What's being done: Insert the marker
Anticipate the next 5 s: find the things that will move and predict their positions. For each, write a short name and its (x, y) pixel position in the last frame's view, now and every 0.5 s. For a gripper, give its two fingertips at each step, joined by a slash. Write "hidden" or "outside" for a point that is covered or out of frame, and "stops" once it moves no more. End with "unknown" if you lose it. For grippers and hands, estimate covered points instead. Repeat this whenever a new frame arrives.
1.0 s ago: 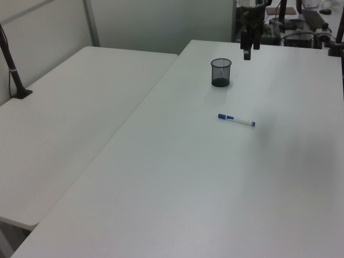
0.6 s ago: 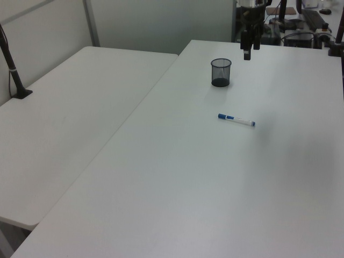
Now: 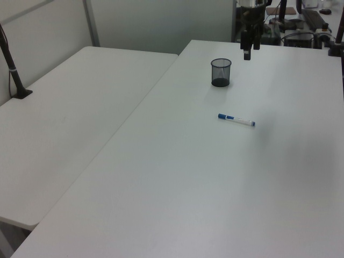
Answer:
gripper: (256, 50)/(248, 59) (256, 50)/(248, 59) (256, 50)/(248, 60) (257, 51)/(248, 60) (261, 57)/(251, 67) (258, 72)/(248, 82) (251, 81)/(241, 90) (237, 100)/(228, 109) (229, 110)/(220, 119) (226, 112)/(219, 118) (225, 115)/(219, 120)

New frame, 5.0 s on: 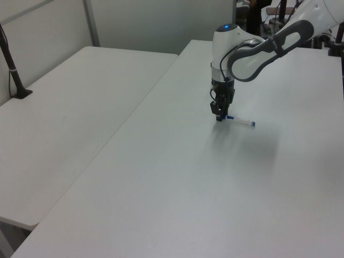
blue and white marker: (236, 120) (235, 120) (234, 118) (233, 100) (232, 76) (222, 44) (220, 26) (222, 47) (219, 63) (220, 72) (220, 72)
gripper: (225, 115)/(219, 120) (223, 116)/(220, 119) (222, 115)/(219, 117) (222, 100)/(220, 102) (220, 70)/(217, 71) (213, 32)/(210, 33) (215, 11)/(212, 11) (218, 34)/(215, 35) (215, 46)/(212, 47) (219, 48)/(206, 53) (233, 52)/(219, 59)

